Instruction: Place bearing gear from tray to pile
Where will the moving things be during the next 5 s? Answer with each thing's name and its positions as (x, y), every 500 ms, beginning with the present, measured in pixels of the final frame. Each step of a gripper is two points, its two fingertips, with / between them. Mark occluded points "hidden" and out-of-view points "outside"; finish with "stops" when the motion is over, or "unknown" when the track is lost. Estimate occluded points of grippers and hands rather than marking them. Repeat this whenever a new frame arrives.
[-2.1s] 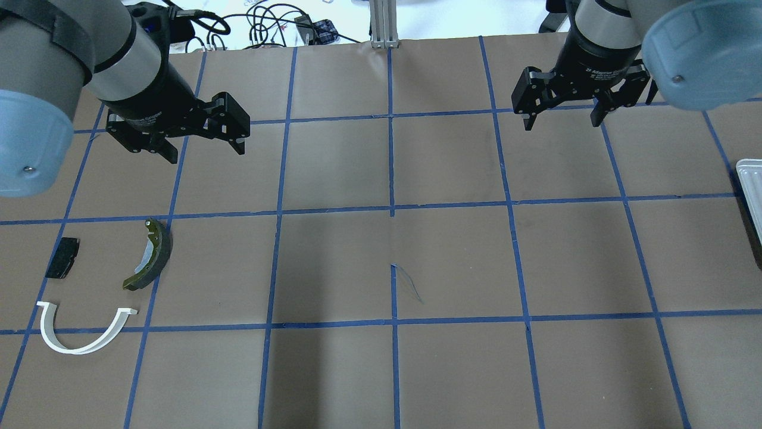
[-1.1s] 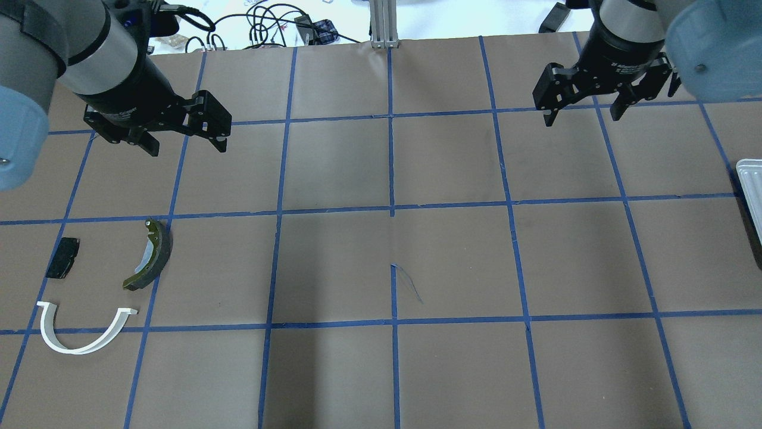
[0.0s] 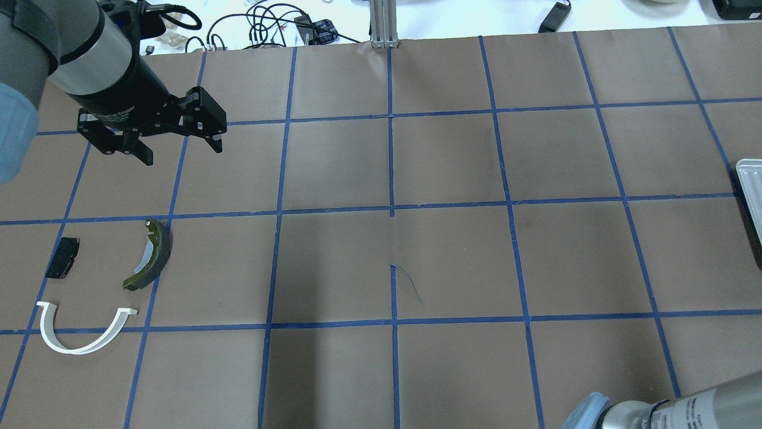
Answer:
small black bearing gear: hidden hidden hidden hidden hidden hidden hidden (592, 154) (452, 188) (388, 218) (376, 227)
robot's right gripper: outside outside outside outside outside outside (723, 147)/(735, 146) (570, 158)/(582, 158) (445, 195)/(457, 195) (385, 224)/(395, 224) (374, 222)/(393, 223)

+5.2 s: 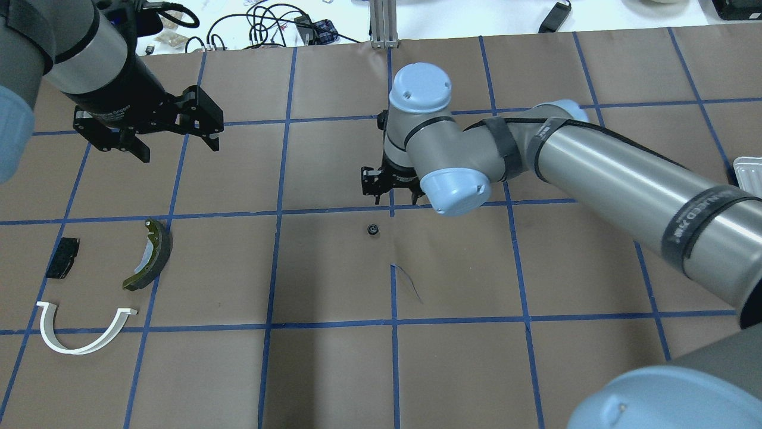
small black bearing gear: (373, 230) (373, 230) (373, 230) (373, 230) (373, 230) (373, 230) (373, 229) (367, 222) (323, 183) (244, 179) (162, 191)
robot's left gripper: (152, 157)/(215, 146) (190, 171)/(247, 162) (289, 203)/(336, 195) (339, 225)/(382, 219) (349, 236)/(390, 230) (352, 235)/(393, 230) (360, 235)/(386, 232) (367, 225)/(377, 224) (322, 188)/(333, 186) (242, 176)/(254, 175) (157, 193)/(169, 194)
robot's right gripper: (388, 202)/(419, 202) (513, 154)/(557, 147) (679, 156)/(721, 143) outside outside outside outside outside outside outside outside

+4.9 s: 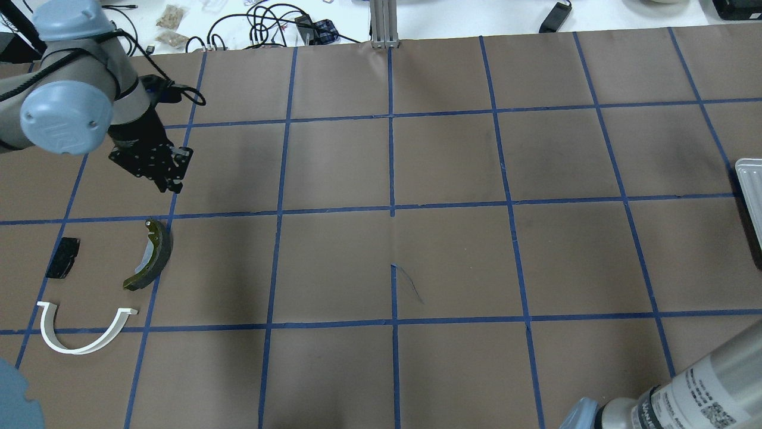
small black bearing gear: (170, 187) (108, 220) (101, 245) (107, 250) (107, 250) (107, 250) (107, 250) (107, 250) hidden hidden hidden
small black bearing gear: hidden hidden hidden (419, 191) (384, 221) (370, 235) stops
robot's left gripper: (168, 189)/(179, 190) (101, 221)/(112, 222) (95, 247)/(105, 248) (80, 244)/(111, 246) (69, 216)/(110, 220) (76, 175)/(122, 176) (131, 145)/(190, 141) (196, 172)/(256, 168) (277, 205)/(327, 200) (331, 234)/(375, 230) (344, 246)/(386, 243)
robot's right gripper: outside (671, 139)/(678, 132) (540, 141)/(550, 136) (421, 193)/(432, 191) (376, 228)/(387, 227) (369, 228)/(386, 228) (417, 147)/(465, 149) (504, 103)/(563, 104) (532, 125)/(596, 122) stops

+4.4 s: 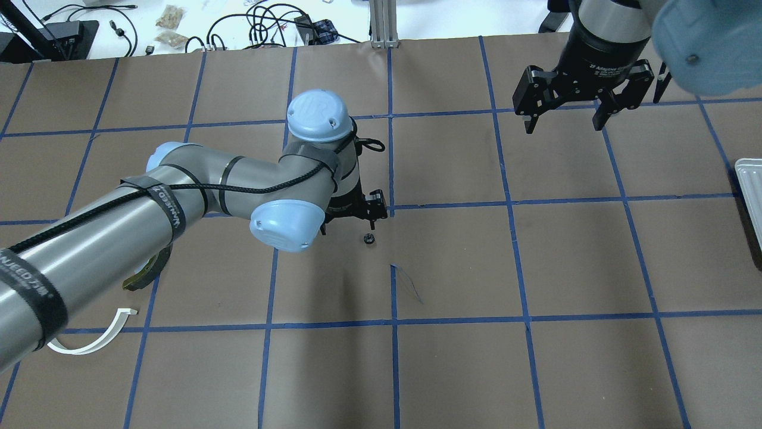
small black bearing gear: (369, 238) (369, 238) (369, 238) (369, 238) (343, 225) (286, 199) (204, 201) (100, 229) (100, 250) (109, 257) (120, 261)
robot's left gripper: (323, 229)/(368, 224) (343, 245)/(385, 242) (347, 244)/(386, 241) (362, 242)/(374, 241) (359, 227)/(369, 226) (284, 195)/(295, 194) (147, 199)/(159, 199) (81, 230)/(92, 230) (98, 256)/(108, 256) (103, 257)/(113, 257) (92, 255)/(121, 256)

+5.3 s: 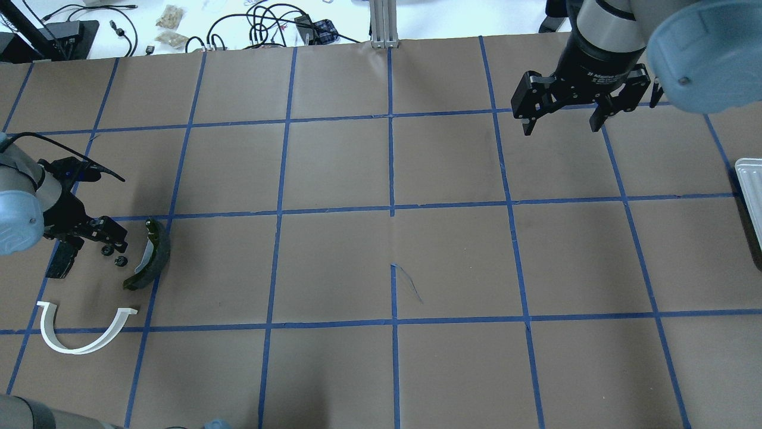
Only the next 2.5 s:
robot's left gripper: (83, 241)/(124, 244) (90, 202)/(139, 201) (142, 168)/(202, 166) (147, 180)/(211, 176) (159, 166)/(223, 160) (166, 154)/(230, 147)

